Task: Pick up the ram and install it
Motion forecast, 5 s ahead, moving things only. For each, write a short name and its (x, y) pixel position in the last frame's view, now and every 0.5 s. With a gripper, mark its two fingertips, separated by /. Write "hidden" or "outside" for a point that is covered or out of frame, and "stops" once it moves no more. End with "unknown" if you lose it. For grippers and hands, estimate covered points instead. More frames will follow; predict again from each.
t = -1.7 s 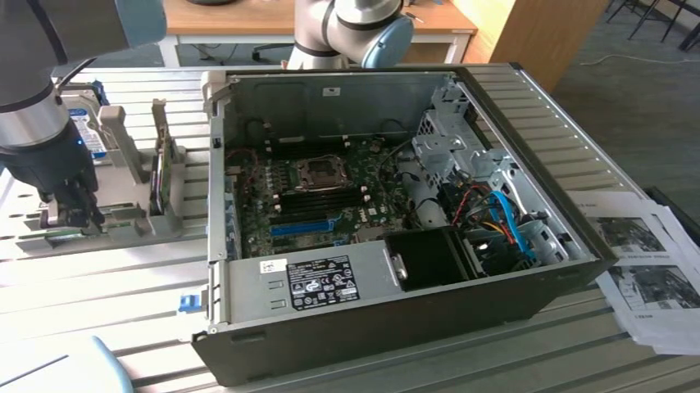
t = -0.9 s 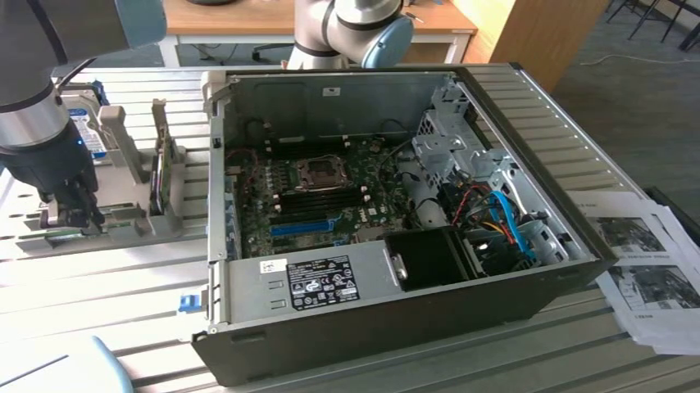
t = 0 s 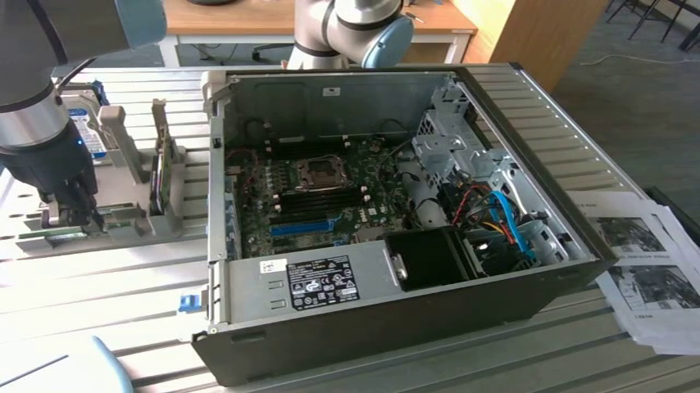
green RAM stick: (75, 233) (75, 233) (75, 232) (74, 231) (74, 230) (72, 228) (70, 226) (69, 224) (67, 220) (64, 216) (60, 212)
robot gripper: (95, 231)/(96, 228) (95, 231)/(96, 228) (95, 231)/(96, 228) (94, 230)/(95, 227) (93, 229)/(94, 226) (91, 227)/(92, 224) (89, 225)/(90, 222) (86, 223)/(87, 219) (84, 219)/(85, 216) (80, 215)/(81, 212) (77, 210)/(78, 207)

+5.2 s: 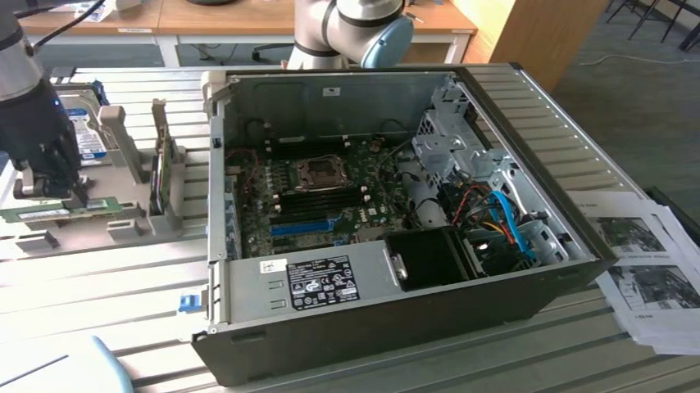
green RAM stick: (59, 210) (55, 204) (51, 197) (46, 190) (41, 183) (36, 175) (30, 167) (24, 158) (18, 150) (11, 142) (5, 135)
robot gripper: (75, 209)/(77, 205) (71, 203)/(72, 200) (66, 196)/(67, 193) (61, 189)/(63, 186) (57, 182)/(58, 179) (51, 174)/(53, 171) (46, 166)/(47, 162) (40, 157)/(41, 154) (33, 148)/(34, 145) (27, 141)/(29, 137) (23, 134)/(25, 131)

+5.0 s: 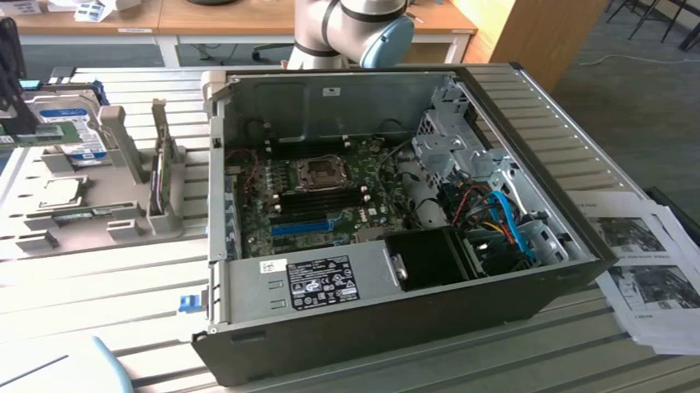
green RAM stick: (5, 135) (2, 128) (0, 123) (0, 123) (3, 123) (10, 122) (20, 122) (29, 122) (36, 121) (42, 121) (48, 121)
robot gripper: (23, 134)/(25, 131) (18, 126)/(20, 123) (14, 122)/(16, 119) (14, 121)/(16, 118) (19, 121)/(21, 118) (27, 121)/(29, 118) (35, 120)/(37, 117) (45, 119)/(47, 116) (53, 119)/(55, 116) (60, 119)/(62, 115) (66, 118)/(69, 115)

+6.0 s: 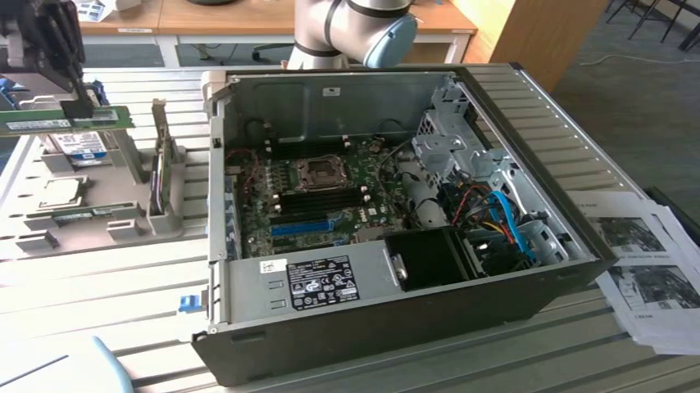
green RAM stick: (60, 120) (75, 119) (91, 118) (107, 118) (127, 117) (147, 116) (167, 116) (186, 114) (205, 113) (222, 112) (238, 111)
robot gripper: (80, 118)/(82, 115) (96, 117)/(98, 114) (113, 117)/(114, 114) (131, 116)/(132, 112) (149, 115)/(150, 112) (168, 114)/(169, 111) (188, 114)/(189, 110) (207, 112)/(208, 109) (225, 111)/(226, 108) (242, 110)/(243, 107) (259, 109)/(259, 106)

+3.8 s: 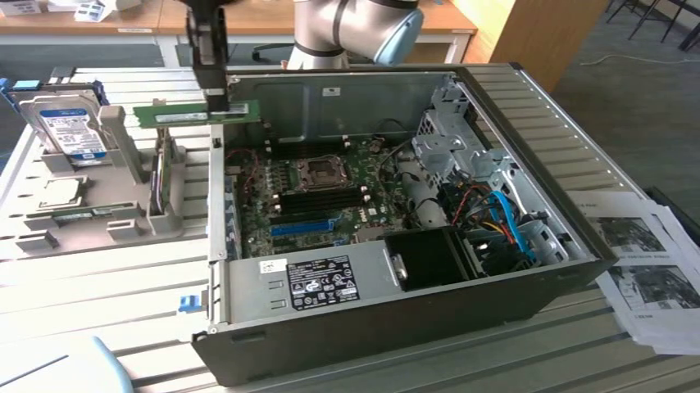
green RAM stick: (198, 114) (215, 113) (232, 112) (248, 111) (264, 110) (274, 110) (284, 110) (294, 110) (303, 109) stops
robot gripper: (219, 111)/(220, 108) (236, 110)/(236, 107) (252, 110)/(253, 106) (269, 109)/(269, 106) (285, 108)/(285, 105) (297, 108)/(297, 104) (306, 107)/(306, 104) (316, 107)/(316, 103) (326, 106)/(326, 103) stops

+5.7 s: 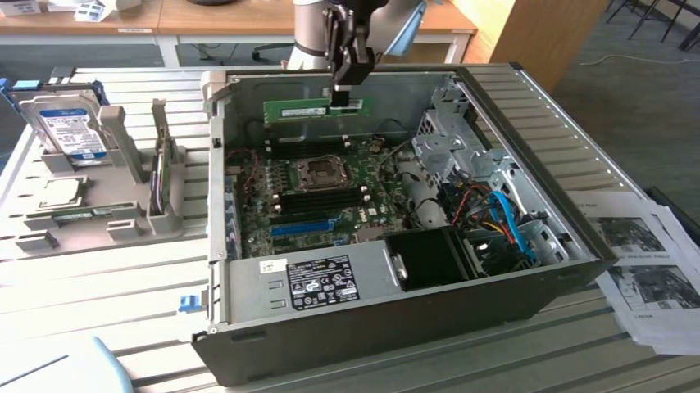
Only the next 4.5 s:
green RAM stick: (317, 110) (318, 112) (319, 114) (320, 116) (320, 120) (320, 126) (319, 131) (319, 136) (318, 142) (318, 146)
robot gripper: (340, 107)/(340, 104) (341, 109)/(341, 106) (342, 111)/(342, 108) (343, 113)/(343, 110) (343, 117)/(343, 114) (342, 122)/(342, 119) (341, 128)/(341, 124) (341, 133)/(341, 130) (340, 139)/(340, 135) (339, 144)/(339, 141)

